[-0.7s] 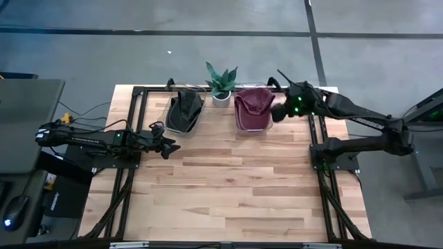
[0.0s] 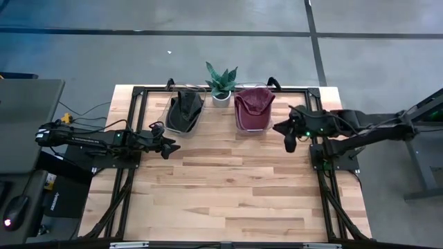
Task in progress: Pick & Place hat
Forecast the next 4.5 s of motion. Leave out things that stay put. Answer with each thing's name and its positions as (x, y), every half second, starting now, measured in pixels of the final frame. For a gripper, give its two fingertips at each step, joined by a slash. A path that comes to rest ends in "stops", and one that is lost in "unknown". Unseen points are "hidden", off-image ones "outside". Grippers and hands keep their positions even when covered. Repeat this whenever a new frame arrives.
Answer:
robot's right gripper: (272, 128)/(273, 126) (270, 134)/(270, 134) (279, 132)/(279, 132) (276, 136)/(276, 136) (274, 143)/(274, 143) stops

